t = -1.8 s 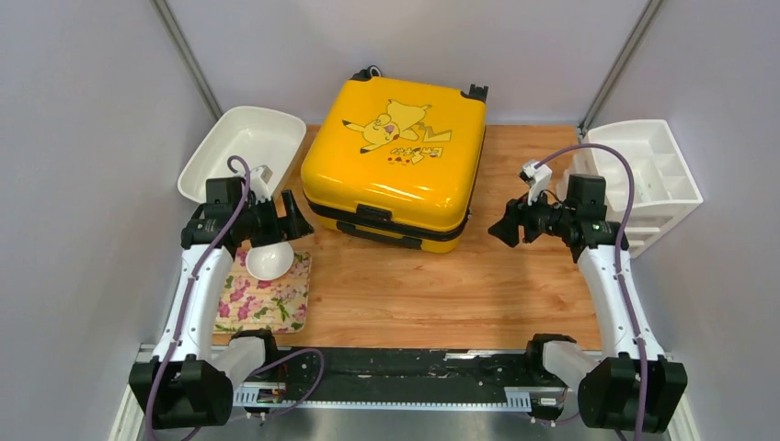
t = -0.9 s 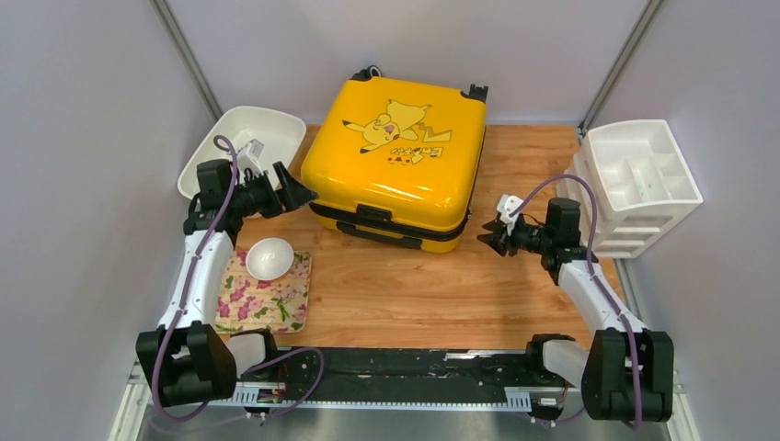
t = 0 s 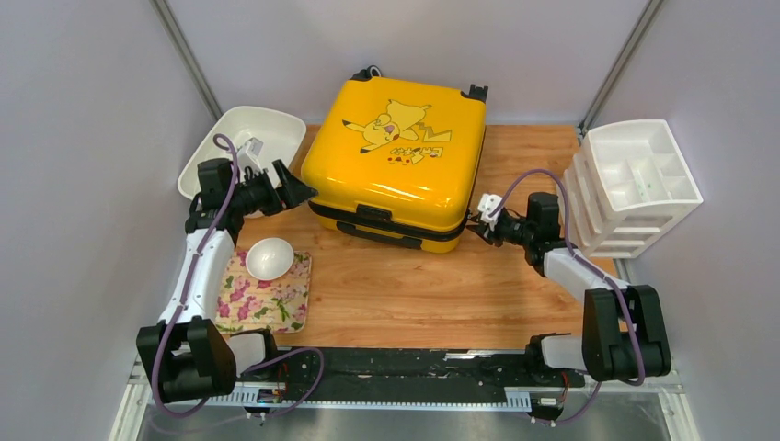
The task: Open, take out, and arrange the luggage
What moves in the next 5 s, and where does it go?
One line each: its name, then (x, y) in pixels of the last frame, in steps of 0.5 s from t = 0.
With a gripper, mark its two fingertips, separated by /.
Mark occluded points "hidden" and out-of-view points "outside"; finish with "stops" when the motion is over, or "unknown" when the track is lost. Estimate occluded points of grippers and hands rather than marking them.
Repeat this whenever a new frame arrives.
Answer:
robot's left gripper: (296, 199)/(316, 191) (296, 202)/(316, 194) (296, 203)/(316, 195) (297, 209)/(317, 200) (299, 215)/(319, 208) (296, 219)/(318, 219) (308, 225)/(326, 243) (352, 253)/(347, 278) (363, 235)/(359, 253) (366, 232)/(362, 249) (369, 236)/(368, 240)
robot's right gripper: (466, 225)/(469, 218) (466, 219)/(470, 210) (466, 218)/(467, 215) (468, 226)/(468, 225) (460, 236)/(460, 236) (455, 236)/(456, 234) (456, 235)/(457, 235) (457, 236)/(457, 236) (457, 236)/(457, 236) (455, 241)/(456, 240) (454, 244)/(454, 243)

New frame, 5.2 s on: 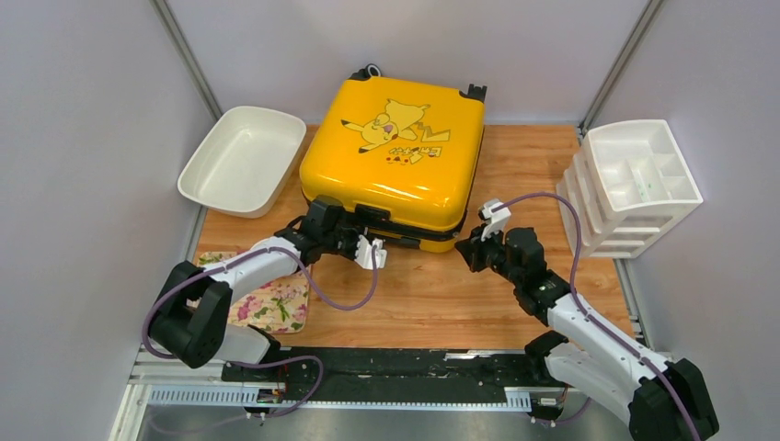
yellow Pikachu suitcase: (392, 162) (407, 163) (412, 164) (413, 164) (413, 164) (413, 164) (427, 164) stops
robot's left gripper: (370, 239)/(370, 239) (396, 245)/(396, 245) (407, 253)/(407, 253) (395, 252)/(396, 269) (323, 207)/(335, 214) (331, 216)/(341, 220) (352, 225)/(359, 227) (382, 233)/(387, 235) (343, 231)/(351, 232) (339, 255)/(346, 255) (325, 249)/(333, 249)
robot's right gripper: (454, 245)/(454, 245) (457, 245)/(457, 245) (462, 243)/(462, 243) (462, 242)/(462, 242) (458, 243)/(458, 243) (437, 246)/(437, 246) (416, 247)/(416, 247) (405, 251)/(406, 251) (388, 251)/(388, 251) (371, 244)/(372, 244) (345, 240)/(354, 237)

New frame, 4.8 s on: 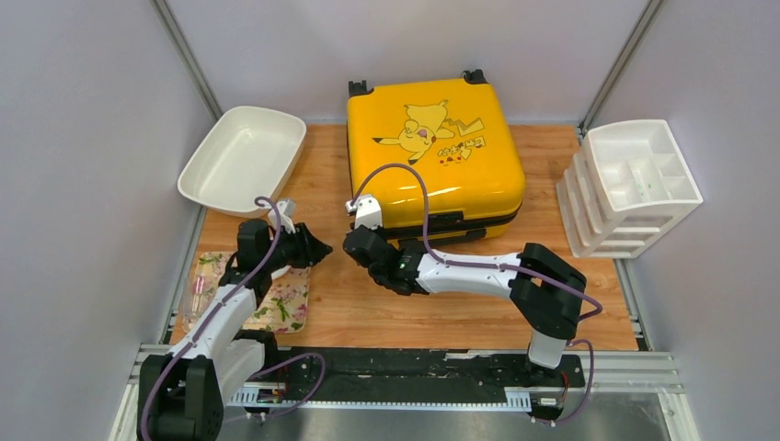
robot's left gripper: (324, 248)/(331, 248) (329, 247)/(337, 249) (349, 255)/(356, 264) (364, 234)/(369, 243) (368, 239)/(369, 240) (368, 238)/(368, 238) (365, 236)/(370, 243) (355, 231)/(365, 247) (362, 227)/(368, 234) (368, 235)/(368, 235) (368, 236)/(368, 236)
robot's right gripper: (361, 239)/(362, 238) (338, 247)/(355, 235) (428, 217)/(447, 200) (459, 217)/(480, 202) (467, 219)/(488, 206) (480, 222)/(499, 212) (491, 223)/(510, 215) (489, 224)/(509, 216) (488, 224)/(508, 216) (487, 225)/(505, 216) (452, 266)/(457, 249)

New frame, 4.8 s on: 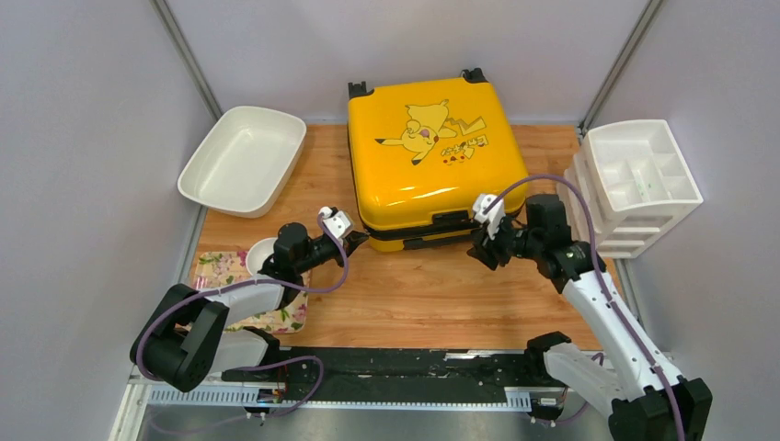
yellow Pikachu suitcase: (435, 162) (435, 162) (435, 162) (437, 163) (448, 167) (456, 170) (462, 171) stops
robot's left gripper: (368, 236)/(368, 236) (368, 236)/(368, 236) (368, 237)/(368, 237) (362, 232)/(362, 232) (364, 206)/(364, 206) (355, 155)/(355, 155) (371, 138)/(371, 138) (340, 151)/(350, 163) (301, 61)/(318, 69) (353, 92)/(370, 96) (357, 117)/(362, 120)
robot's right gripper: (467, 252)/(475, 237) (434, 259)/(436, 243) (427, 253)/(428, 239) (432, 249)/(432, 248) (465, 254)/(465, 253) (492, 260)/(492, 259) (495, 260)/(495, 259) (508, 291)/(514, 266) (509, 262)/(525, 246) (528, 239)/(553, 239) (532, 239)/(558, 238)

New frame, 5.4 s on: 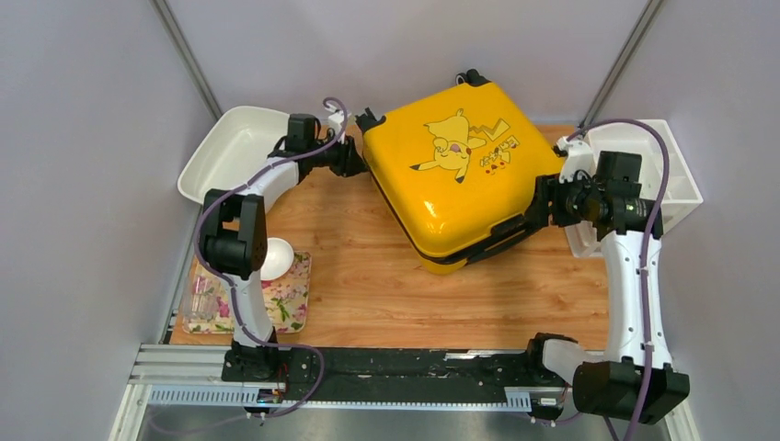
yellow Pikachu suitcase: (464, 172) (464, 172) (464, 172) (464, 172) (467, 178) (471, 187) (470, 189) (461, 195) (453, 201) (439, 193) (435, 186)
robot's left gripper: (366, 165)/(370, 168) (350, 175)/(359, 183) (347, 177)/(355, 183) (344, 179)/(352, 186) (330, 161)/(341, 165) (340, 128)/(353, 131) (369, 100)/(382, 107) (391, 100)/(403, 114) (367, 149)/(375, 164) (343, 173)/(358, 186) (318, 171)/(337, 180)
robot's right gripper: (526, 214)/(548, 209) (508, 255)/(514, 243) (496, 282)/(494, 266) (494, 269)/(492, 247) (495, 261)/(494, 258) (508, 276)/(507, 274) (518, 305)/(512, 275) (523, 265)/(543, 246) (538, 254)/(561, 246) (533, 154)/(551, 147) (485, 214)/(499, 193)

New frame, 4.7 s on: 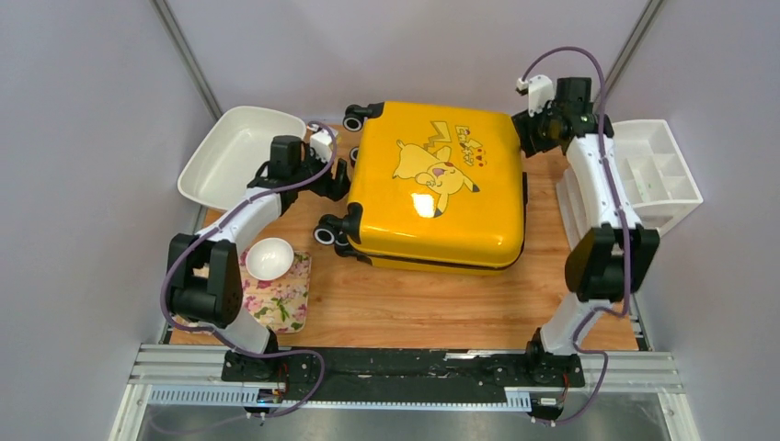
yellow Pikachu suitcase: (435, 186) (435, 186) (442, 174) (446, 168) stops
robot's left gripper: (333, 176)/(352, 186) (324, 182)/(339, 190) (353, 216)/(361, 224) (342, 252)/(353, 266) (340, 254)/(352, 271) (334, 255)/(349, 269) (342, 248)/(353, 266) (362, 257)/(368, 269) (367, 249)/(373, 263) (371, 235)/(379, 251) (363, 239)/(373, 262)
robot's right gripper: (522, 147)/(542, 137) (482, 268)/(486, 258) (503, 247)/(508, 242) (487, 230)/(499, 202) (395, 250)/(385, 209) (377, 250)/(361, 214) (387, 239)/(380, 224) (394, 233)/(388, 216) (399, 232)/(393, 215) (393, 234)/(389, 217) (395, 248)/(385, 212)

